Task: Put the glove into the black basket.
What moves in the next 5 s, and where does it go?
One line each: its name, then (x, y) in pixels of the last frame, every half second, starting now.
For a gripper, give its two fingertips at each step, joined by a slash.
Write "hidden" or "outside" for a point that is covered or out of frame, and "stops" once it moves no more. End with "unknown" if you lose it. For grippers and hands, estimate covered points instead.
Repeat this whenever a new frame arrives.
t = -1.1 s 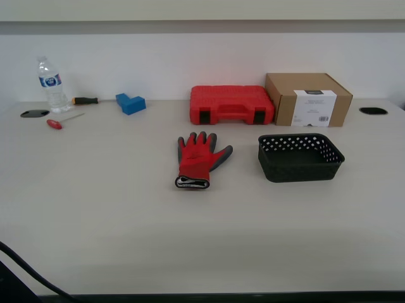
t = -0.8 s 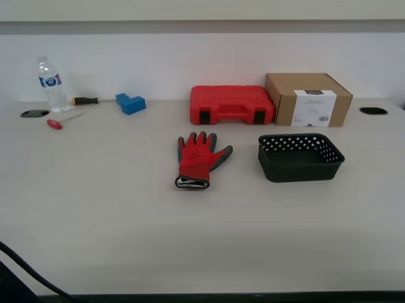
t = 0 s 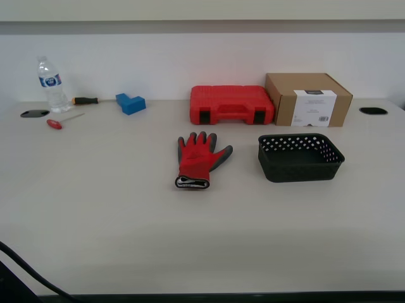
red and gray work glove: (200, 160) (200, 160) (200, 160) (200, 160) (200, 160) (200, 160) (200, 160) (200, 160) (196, 156) (191, 150) (201, 134)
robot's right gripper: outside outside outside (214, 41)/(214, 41) (209, 81)/(210, 81) (197, 121)/(202, 121) (187, 166)/(204, 167) (192, 165)/(213, 163) (190, 167)/(210, 165) (178, 152)/(179, 152) (181, 122)/(181, 122)

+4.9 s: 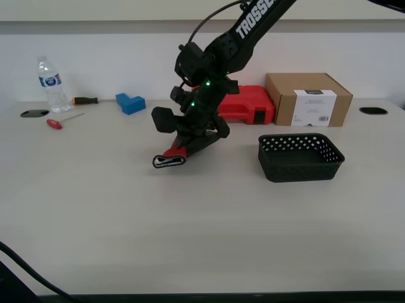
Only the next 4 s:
red and gray work glove: (187, 145) (244, 101) (303, 98) (327, 129) (315, 143) (315, 153) stops
black perforated basket: (301, 158) (301, 158) (301, 158) (302, 158) (313, 157) (316, 158) stops
robot's right gripper: (175, 143)/(176, 143) (219, 58)/(220, 58) (288, 81)/(289, 81) (323, 112)/(323, 112) (303, 129)/(303, 129) (294, 150)/(295, 150) (296, 137)/(304, 136) (302, 27)/(312, 27) (306, 18)/(307, 18)

